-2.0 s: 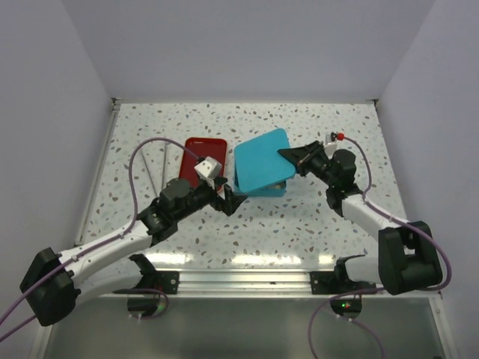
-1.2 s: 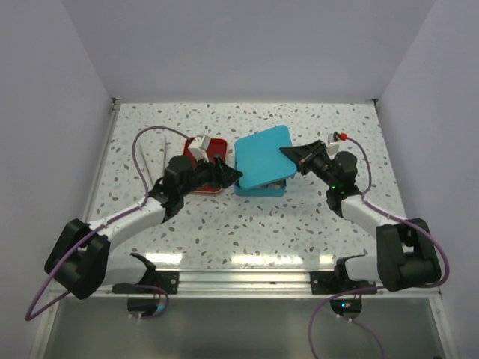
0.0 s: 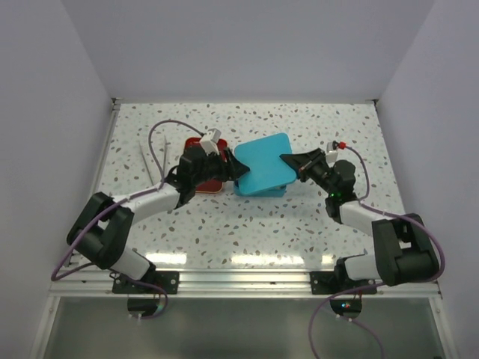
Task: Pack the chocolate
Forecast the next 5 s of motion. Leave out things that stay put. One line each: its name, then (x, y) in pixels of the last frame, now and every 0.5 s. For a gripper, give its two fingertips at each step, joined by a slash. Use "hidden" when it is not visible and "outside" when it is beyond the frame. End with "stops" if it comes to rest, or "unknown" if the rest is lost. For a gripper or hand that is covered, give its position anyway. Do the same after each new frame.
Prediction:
blue tin lid: (265, 164) (262, 166) (258, 170) (253, 173) (254, 171) (258, 167) (262, 164) (264, 164) (265, 164) (269, 162) (269, 164)
robot's left gripper: (238, 169)/(249, 169) (236, 166)/(248, 166) (232, 169)/(245, 169) (239, 155)/(252, 156) (225, 153)/(241, 154) (223, 170)/(239, 170) (227, 172)/(242, 172) (232, 171)/(247, 172) (234, 170)/(249, 171) (236, 169)/(251, 170) (240, 169)/(256, 172)
robot's right gripper: (280, 156)/(281, 157) (279, 159)/(279, 161) (272, 162)/(273, 164) (266, 167)/(268, 168) (267, 163)/(268, 165) (273, 162)/(273, 164) (276, 160)/(277, 162) (279, 160)/(279, 162) (279, 162)/(279, 164) (283, 156)/(283, 158) (284, 161)/(285, 163)

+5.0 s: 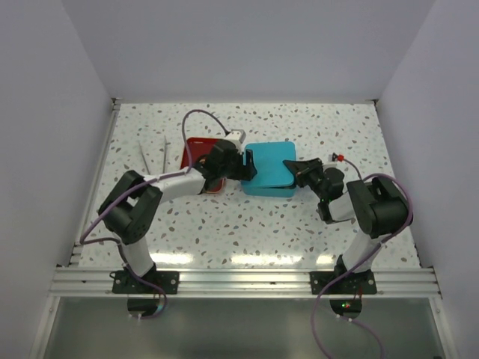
robot's right gripper: (284, 161)/(285, 163) (285, 161)/(285, 163) (286, 159)/(287, 165) (286, 155)/(289, 166) (287, 158)/(293, 170) (291, 159)/(299, 171) (296, 159)/(306, 171) (298, 164)/(310, 176) (298, 165)/(311, 176) (299, 167)/(310, 175) (299, 167)/(307, 173)

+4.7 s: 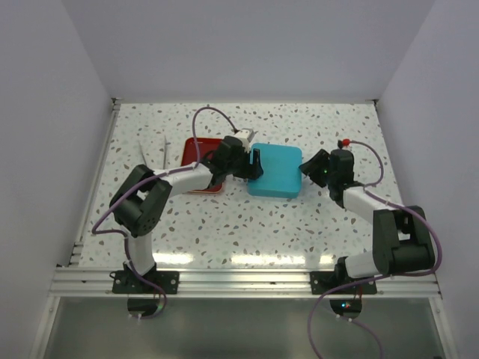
robot's left gripper: (247, 169)/(263, 172) (247, 167)/(262, 170) (246, 162)/(262, 165) (247, 158)/(262, 161) (247, 154)/(264, 158) (248, 149)/(266, 153) (241, 148)/(260, 152) (237, 154)/(255, 158) (234, 168)/(251, 174) (237, 173)/(252, 180) (238, 184)/(254, 192)
robot's right gripper: (300, 166)/(309, 173) (298, 166)/(305, 171) (296, 163)/(302, 167) (295, 158)/(303, 164) (300, 146)/(318, 154) (299, 171)/(319, 178) (286, 199)/(305, 203) (287, 202)/(305, 209) (291, 201)/(307, 210) (297, 196)/(313, 208) (299, 198)/(316, 210)

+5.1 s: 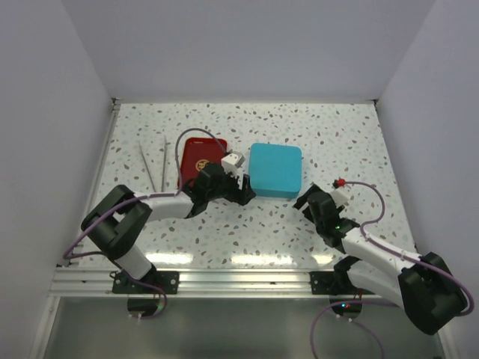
robot's left gripper: (239, 186)/(255, 194) (238, 188)/(255, 197) (237, 187)/(254, 195) (238, 185)/(255, 193) (237, 185)/(255, 192) (236, 184)/(254, 192) (235, 182)/(252, 192) (223, 162)/(243, 165) (220, 163)/(240, 165) (226, 160)/(245, 162) (234, 156)/(253, 159)
robot's right gripper: (299, 198)/(316, 210) (299, 195)/(315, 207) (298, 191)/(314, 204) (298, 189)/(314, 202) (300, 188)/(315, 201) (302, 187)/(319, 198) (298, 173)/(316, 184) (290, 158)/(308, 168) (288, 160)/(306, 170) stops

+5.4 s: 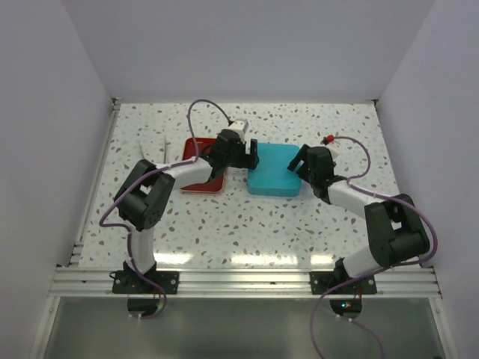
robot's left gripper: (238, 156)/(258, 160) (242, 154)/(258, 158) (239, 155)/(258, 159) (255, 150)/(255, 150) (262, 158)/(262, 158) (253, 154)/(253, 154) (237, 162)/(237, 162) (246, 163)/(246, 163) (250, 159)/(250, 159) (248, 160)/(248, 160) (240, 170)/(240, 170)
robot's right gripper: (292, 163)/(310, 173) (292, 164)/(308, 173) (298, 168)/(315, 177) (303, 171)/(304, 171) (303, 168)/(303, 168) (299, 167)/(299, 167) (293, 165)/(293, 165) stops

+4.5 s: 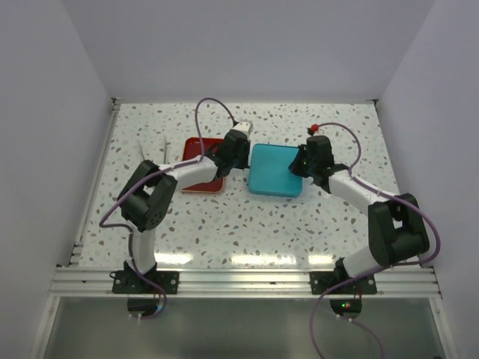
robot's left gripper: (247, 160)/(247, 160) (242, 174)/(242, 174) (258, 198)/(258, 198) (266, 196)/(266, 196) (268, 194)/(268, 194) (269, 196)/(269, 196) (275, 193)/(275, 193) (275, 192)/(275, 192) (277, 192)/(277, 192) (279, 191)/(279, 191) (264, 166)/(265, 166)
robot's right gripper: (291, 166)/(291, 166) (290, 165)/(290, 165) (290, 165)/(290, 165) (290, 165)/(290, 165) (290, 165)/(290, 165) (291, 163)/(291, 163) (291, 162)/(292, 163) (293, 165)/(293, 165) (291, 160)/(292, 160) (291, 156)/(292, 156) (290, 153)/(290, 153)

